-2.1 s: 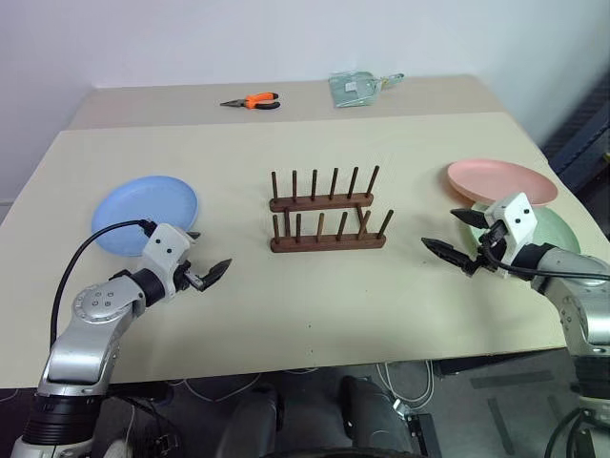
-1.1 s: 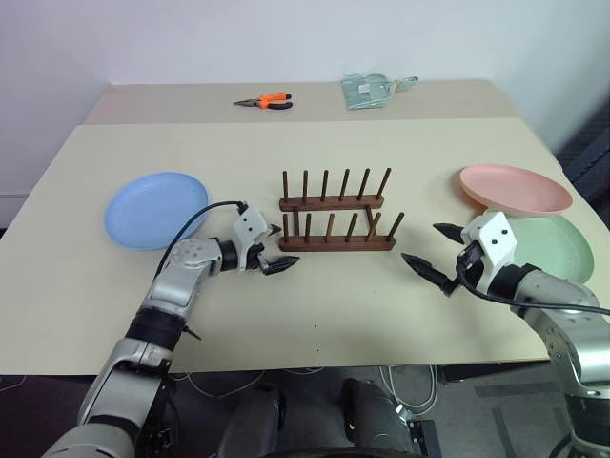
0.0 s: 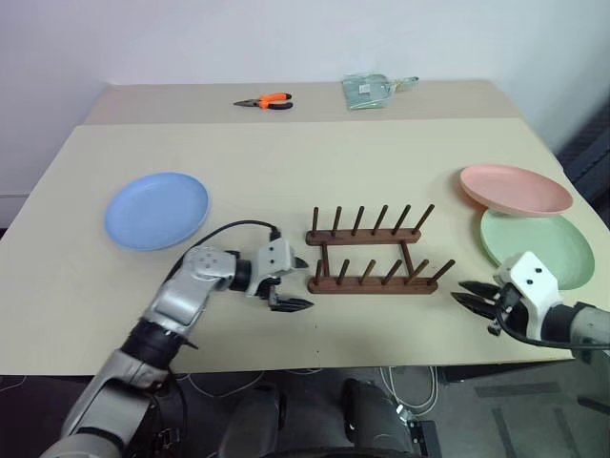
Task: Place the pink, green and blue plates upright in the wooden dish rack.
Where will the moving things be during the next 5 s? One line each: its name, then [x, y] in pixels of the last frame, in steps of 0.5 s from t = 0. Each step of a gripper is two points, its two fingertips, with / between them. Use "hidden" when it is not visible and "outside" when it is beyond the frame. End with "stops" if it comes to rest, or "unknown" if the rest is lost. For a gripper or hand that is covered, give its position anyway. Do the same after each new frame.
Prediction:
wooden dish rack: [371, 257] [367, 255] [358, 225] [349, 203] [347, 198] [351, 198] [355, 199] [355, 199] [357, 199] [352, 198] [347, 198]
pink plate: [516, 190] [512, 188] [504, 188] [500, 186] [500, 181] [515, 144] [478, 68] [430, 137] [417, 168] [409, 166] [404, 165]
green plate: [538, 248] [534, 245] [525, 243] [522, 241] [520, 239] [526, 239] [531, 241] [531, 242] [536, 244] [539, 222] [518, 192]
blue plate: [156, 211] [153, 212] [151, 214] [147, 216] [144, 219] [147, 217] [152, 215] [152, 214] [155, 214] [149, 217] [144, 219]
left gripper: [309, 265]/[315, 304] [327, 302]/[329, 306] [328, 267]/[330, 271] [308, 241]/[311, 244] [302, 241]/[305, 245] [328, 267]/[330, 271] [315, 259]/[317, 263] [316, 258]/[318, 262] [318, 262]/[320, 266] stops
right gripper: [458, 283]/[450, 293] [418, 293]/[417, 296] [404, 253]/[402, 256] [415, 223]/[412, 229] [486, 192]/[483, 202] [500, 163]/[498, 169] [475, 81]/[471, 84] [453, 124]/[449, 129] [536, 141]/[532, 146] [530, 177]/[526, 184] [505, 191]/[501, 198]

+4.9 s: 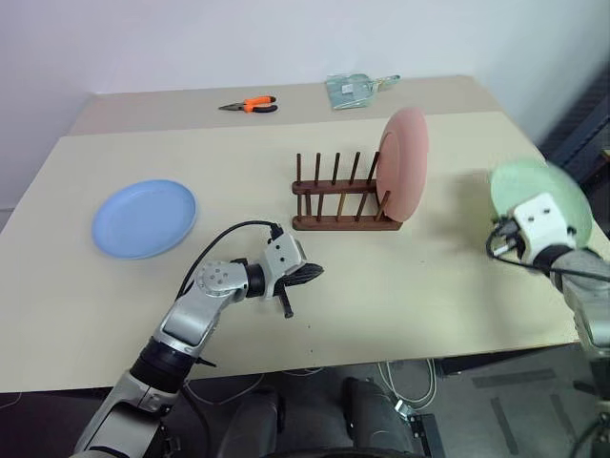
green plate: [541, 204] [427, 146] [356, 135] [359, 159] [358, 163] [365, 164] [366, 165] [359, 163] [355, 162] stops
blue plate: [144, 219] [146, 218] [146, 218] [144, 219] [143, 218] [170, 198] [222, 154] [255, 108] [257, 107] [287, 112] [307, 122]
left gripper: [322, 267]/[324, 271] [310, 256]/[312, 260] [305, 251]/[308, 256] [284, 237]/[297, 248] [178, 193]/[207, 203] [136, 203]/[138, 211] [173, 149]/[176, 156] [188, 80]/[194, 84] [150, 45]/[165, 44] [187, 169]/[219, 184] [217, 200]/[249, 220]
right gripper: [525, 206]/[521, 214] [423, 130]/[419, 135] [355, 106]/[352, 109] [359, 102]/[347, 118] [359, 75]/[321, 137] [303, 147]/[284, 206] [297, 141]/[283, 200] [270, 148]/[269, 193] [268, 151]/[268, 159] [282, 126]/[279, 130] [298, 122]/[293, 125]

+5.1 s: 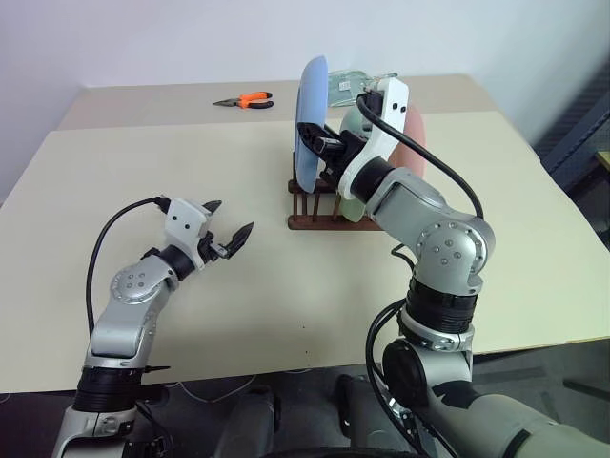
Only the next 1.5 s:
blue plate: [311, 124] [310, 164] stops
left gripper: [222, 201]/[254, 222] [236, 207]/[266, 230] [228, 211]/[258, 233] [212, 217]/[242, 236]
right gripper: [301, 122]/[296, 125] [343, 90]/[318, 111] [449, 104]/[402, 143] [493, 199]/[455, 221]

